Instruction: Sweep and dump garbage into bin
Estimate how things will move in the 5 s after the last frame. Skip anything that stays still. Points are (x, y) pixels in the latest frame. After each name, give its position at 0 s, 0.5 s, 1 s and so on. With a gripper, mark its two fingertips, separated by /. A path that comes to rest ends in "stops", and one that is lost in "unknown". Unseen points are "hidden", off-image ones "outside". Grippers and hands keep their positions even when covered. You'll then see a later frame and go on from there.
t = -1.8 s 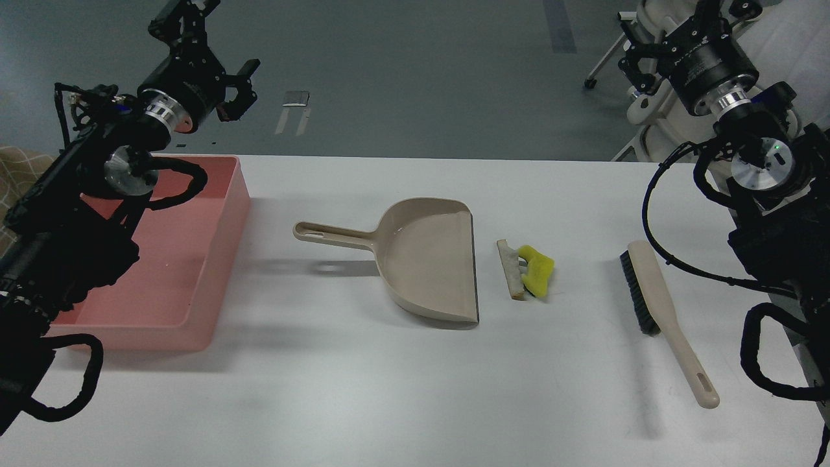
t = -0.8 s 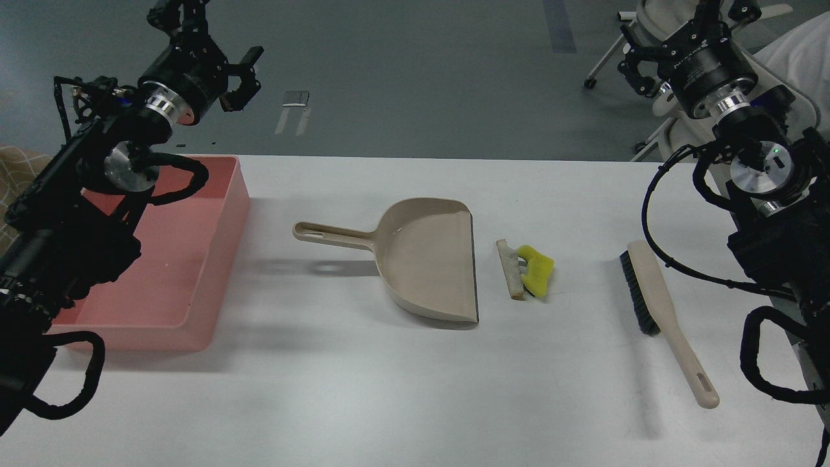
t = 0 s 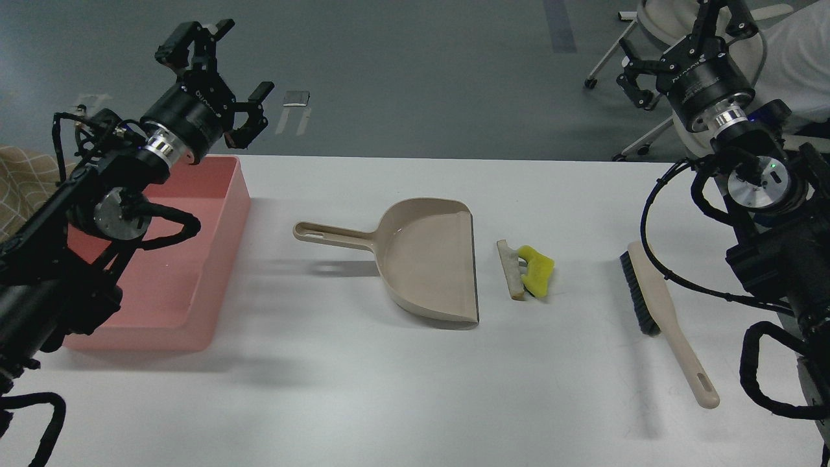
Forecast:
beige dustpan: (415, 254) (415, 254) (415, 254) (415, 254) (415, 254) (416, 254) (416, 253) (418, 252) (425, 230) (431, 208) (427, 221)
robot's left gripper: (230, 19)/(268, 77) (257, 133)/(280, 186) (314, 222)/(317, 266) (343, 238)/(339, 278) (322, 216)/(318, 257) (323, 210)/(322, 241) (329, 203)/(328, 229) (331, 207)/(331, 224) (334, 207)/(334, 219) (335, 193)/(334, 200) (311, 178)/(310, 182)
robot's right gripper: outside/(629, 34) outside/(628, 52) outside/(643, 52) (717, 3)/(652, 55) (716, 5)/(653, 58) (717, 6)/(653, 59) (716, 11)/(653, 62) (717, 14)/(653, 65) (716, 17)/(653, 68) (719, 16)/(655, 67) (759, 8)/(699, 68)

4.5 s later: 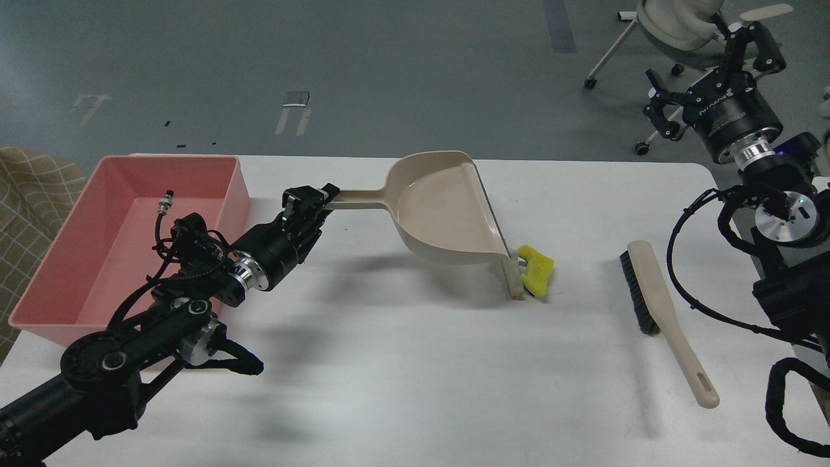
beige dustpan: (431, 208) (427, 223) (423, 238) (421, 253) (422, 253) (424, 254) (428, 255) (430, 256) (430, 260) (434, 268) (440, 267)
beige hand brush with black bristles: (661, 311) (661, 311) (661, 311) (661, 311) (661, 311) (665, 314) (672, 319) (676, 302) (634, 286) (579, 282) (520, 275)
yellow sponge piece: (536, 270) (536, 270) (536, 270) (536, 270) (536, 270) (536, 270) (536, 270) (536, 270) (536, 270) (525, 269) (482, 269)
piece of white bread: (511, 270) (511, 270) (511, 270) (511, 270) (511, 270) (511, 270) (511, 270) (511, 270) (511, 270) (503, 270) (462, 272)
robot's left gripper: (333, 191)/(333, 197) (311, 178)/(309, 183) (318, 196)/(317, 200) (331, 212)/(329, 215) (331, 213)/(329, 217) (333, 212)/(332, 216) (337, 213)/(336, 217) (338, 214)/(337, 218) (336, 223)/(334, 227) (347, 229)/(345, 233) (353, 228)/(351, 233)
robot's right gripper: (720, 15)/(656, 66) (761, 8)/(703, 69) (756, 79)/(752, 131) (715, 188)/(750, 217) (682, 275)/(715, 295) (678, 339)/(697, 348) (670, 359)/(680, 364) (681, 357)/(681, 357) (645, 323)/(645, 323) (591, 322)/(591, 322) (522, 315)/(522, 315)

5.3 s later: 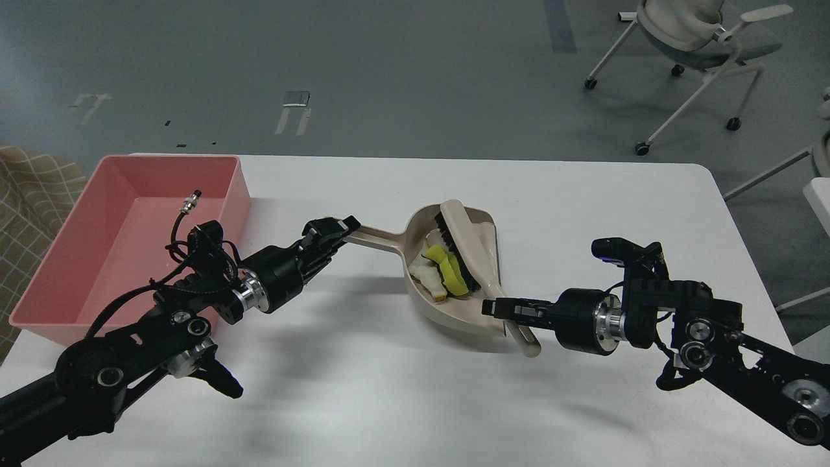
beige dustpan: (441, 262) (450, 240) (445, 225) (442, 214) (439, 206) (427, 175) (394, 148) (323, 148) (259, 135) (215, 125) (177, 141)
beige hand brush with black bristles: (480, 267) (569, 227) (643, 260) (685, 295) (680, 303) stops
yellow sponge piece: (447, 269) (458, 239) (454, 225) (451, 214) (448, 206) (433, 176) (402, 150) (335, 153) (275, 140) (233, 129) (196, 145)
piece of white bread: (428, 275) (436, 249) (432, 236) (429, 226) (426, 218) (412, 190) (382, 165) (315, 168) (255, 158) (214, 148) (176, 162)
robot's left gripper: (355, 225)/(353, 229) (355, 206)/(354, 210) (344, 187)/(343, 192) (343, 184)/(342, 189) (342, 181)/(340, 187) (317, 153)/(317, 159) (277, 128)/(277, 135) (204, 124)/(205, 132) (126, 128)/(129, 136) (87, 115)/(90, 124) (37, 133)/(42, 142)
robot's right gripper: (488, 310)/(488, 310) (570, 273)/(570, 273) (692, 310)/(692, 310) (674, 332)/(687, 338) (673, 314)/(708, 330) (684, 186)/(711, 222) (667, 102)/(635, 157) (709, 104)/(655, 152) (714, 116)/(660, 162) stops

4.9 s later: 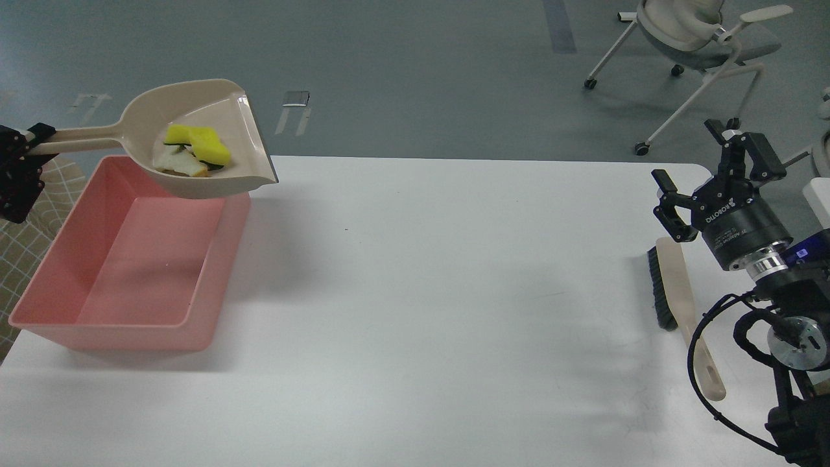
beige dustpan: (182, 140) (143, 150) (99, 160) (68, 183) (40, 170) (44, 144) (93, 55) (202, 60) (347, 138) (429, 210) (448, 232)
yellow sponge piece: (200, 144) (164, 156) (125, 165) (101, 188) (117, 188) (169, 204) (170, 209) (170, 208) (170, 208) hidden (170, 208)
piece of white bread: (180, 161) (143, 172) (103, 180) (72, 201) (106, 204) (197, 221) stops
robot's left gripper: (41, 132)/(45, 141) outside outside outside outside outside outside (34, 13)/(39, 25) (238, 99)/(238, 108) (342, 169)/(340, 177) (358, 194)/(356, 201)
robot's right gripper: (714, 121)/(661, 167) (712, 123)/(659, 169) (712, 123)/(659, 169) (711, 127)/(659, 172) (715, 132)/(663, 176) (722, 138)/(668, 181) (752, 120)/(690, 162) (789, 23)/(716, 74) (775, 19)/(701, 68) (792, 6)/(712, 54) (792, 10)/(712, 58)

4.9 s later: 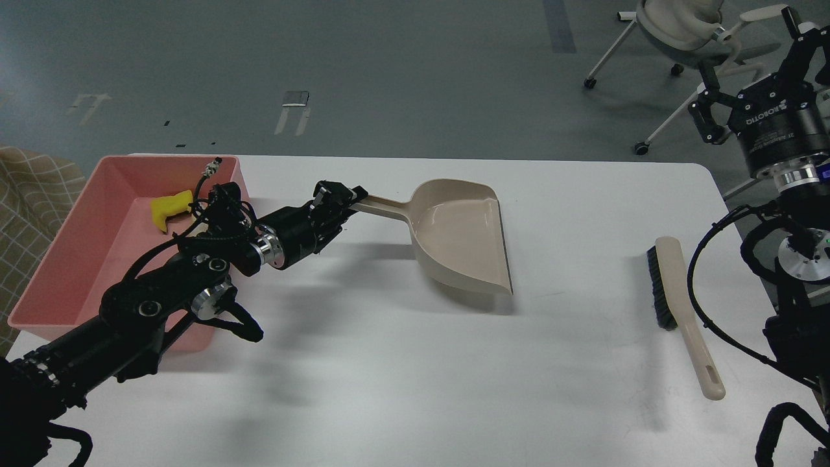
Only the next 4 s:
robot's left gripper: (361, 194)/(359, 201) (359, 212)/(356, 219) (360, 210)/(350, 236) (342, 194)/(330, 226) (299, 135)/(291, 173) outside/(214, 51) (117, 27)/(161, 79) (110, 17)/(161, 70) unknown
robot's right gripper: (792, 9)/(712, 57) (791, 14)/(712, 61) (788, 24)/(710, 71) (788, 24)/(710, 71) (774, 30)/(700, 77) outside/(705, 40) outside/(705, 14) (753, 2)/(686, 51) unknown

